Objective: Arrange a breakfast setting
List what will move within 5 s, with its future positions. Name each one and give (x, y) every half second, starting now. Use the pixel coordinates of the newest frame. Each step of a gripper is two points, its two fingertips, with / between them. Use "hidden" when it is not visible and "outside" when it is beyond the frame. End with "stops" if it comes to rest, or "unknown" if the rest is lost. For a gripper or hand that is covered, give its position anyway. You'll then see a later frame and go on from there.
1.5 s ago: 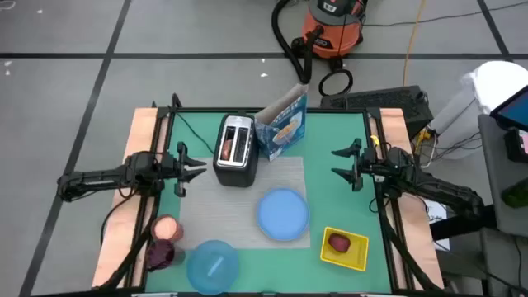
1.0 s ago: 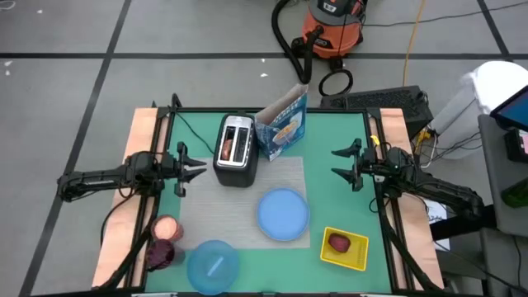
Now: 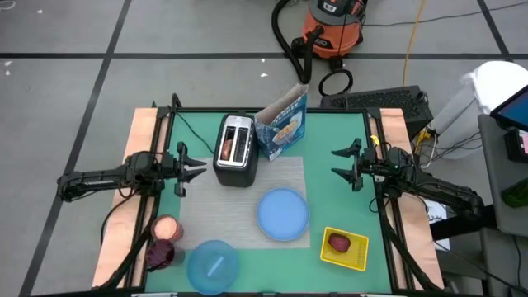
robot's left gripper: (207, 165)/(207, 170) (207, 165)/(207, 170) (207, 165)/(207, 170) (206, 164)/(206, 169) (194, 154)/(193, 160) (182, 135)/(181, 141) (192, 131)/(190, 142) (224, 119)/(231, 131) (241, 121)/(250, 133) (249, 122)/(260, 137) (250, 119)/(263, 134)

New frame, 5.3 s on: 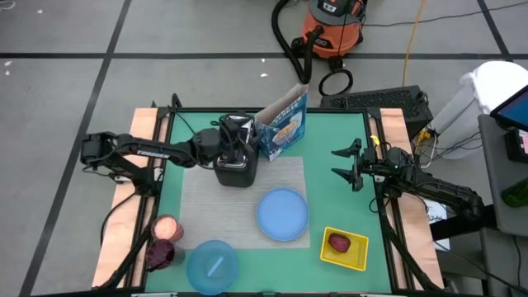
robot's left gripper: (251, 119)/(264, 134) (254, 117)/(267, 131) (263, 118)/(276, 132) (263, 118)/(276, 133) (265, 121)/(274, 130) (268, 124)/(270, 126) (269, 125)/(269, 125) (267, 119)/(267, 119) (263, 120)/(263, 120) (258, 123)/(258, 123) (258, 125)/(258, 125)

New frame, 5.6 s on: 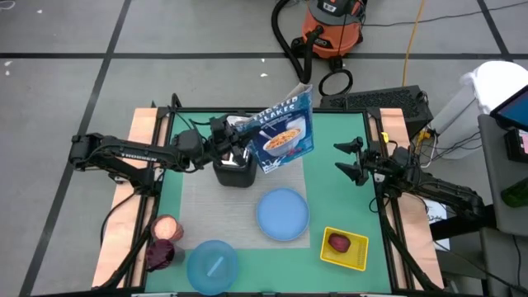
robot's right gripper: (334, 165)/(333, 149) (334, 164)/(333, 149) (335, 166)/(332, 151) (323, 170)/(323, 155) (315, 169)/(317, 155) (299, 172)/(302, 157) (296, 168)/(297, 154) (291, 164)/(290, 147) (290, 157)/(293, 141) (291, 160)/(293, 143) (291, 169)/(291, 149)

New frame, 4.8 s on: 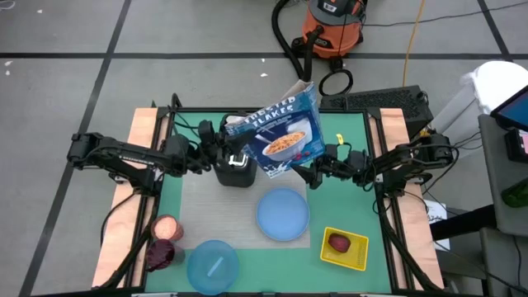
robot's left gripper: (255, 132)/(255, 132) (255, 132)/(255, 132) (256, 134)/(256, 134) (257, 134)/(257, 138) (257, 132)/(258, 141) (258, 134)/(260, 143) (258, 134)/(260, 143) (259, 142)/(260, 151) (257, 141)/(259, 151) (256, 142)/(258, 152) (248, 142)/(249, 151)
robot's right gripper: (291, 166)/(291, 147) (290, 164)/(290, 146) (289, 161)/(289, 144) (289, 160)/(289, 146) (289, 160)/(289, 146) (299, 156)/(299, 142) (303, 156)/(302, 143) (306, 155)/(305, 142) stops

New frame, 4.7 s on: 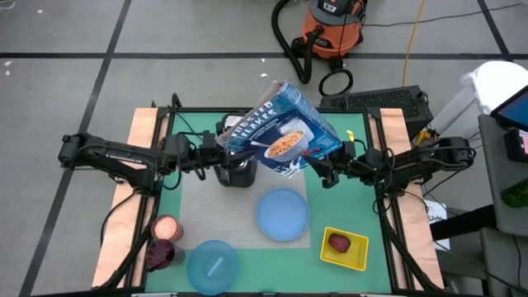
blue cereal box: (280, 130) (281, 128) (281, 126) (282, 120) (282, 118) (282, 118) (282, 115) (284, 114) stops
robot's left gripper: (253, 143)/(254, 153) (247, 141)/(248, 151) (246, 139)/(247, 149) (241, 132)/(243, 142) (238, 127)/(240, 137) (238, 126)/(240, 136) (237, 120)/(241, 138) (236, 119)/(241, 140) (244, 129)/(248, 149) (244, 161)/(244, 178) (236, 204)/(233, 220)
robot's right gripper: (306, 154)/(305, 142) (307, 153)/(307, 141) (307, 150)/(307, 139) (308, 145)/(308, 133) stops

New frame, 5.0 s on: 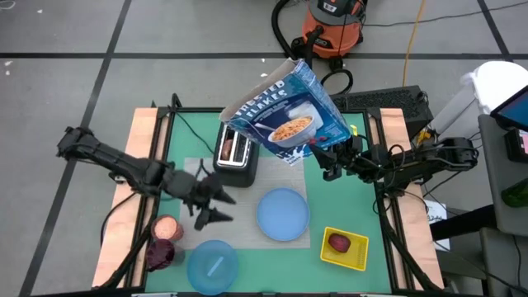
blue cereal box: (286, 113) (286, 113) (286, 113) (286, 113) (286, 113) (286, 113) (286, 113) (286, 113) (282, 119) (275, 134) (269, 152)
translucent blue bowl: (213, 267) (213, 267) (213, 267) (217, 254) (220, 241) (223, 229) (223, 219) stops
robot's left gripper: (236, 204)/(233, 220) (223, 221)/(222, 238) (221, 228)/(219, 245) (220, 233)/(219, 240) (223, 229)/(223, 230) (220, 202)/(220, 202) (217, 191)/(218, 193) (216, 190)/(218, 198) (213, 193)/(215, 200) (216, 171)/(217, 178) (215, 139)/(215, 148)
robot's right gripper: (311, 143)/(312, 131) (311, 143)/(312, 132) (311, 143)/(312, 132) (311, 143)/(312, 132) (311, 143)/(312, 132) (311, 144)/(312, 132) (311, 144)/(312, 132) (311, 144)/(312, 132) (311, 148)/(310, 135) (307, 157)/(305, 144) (300, 168)/(298, 155)

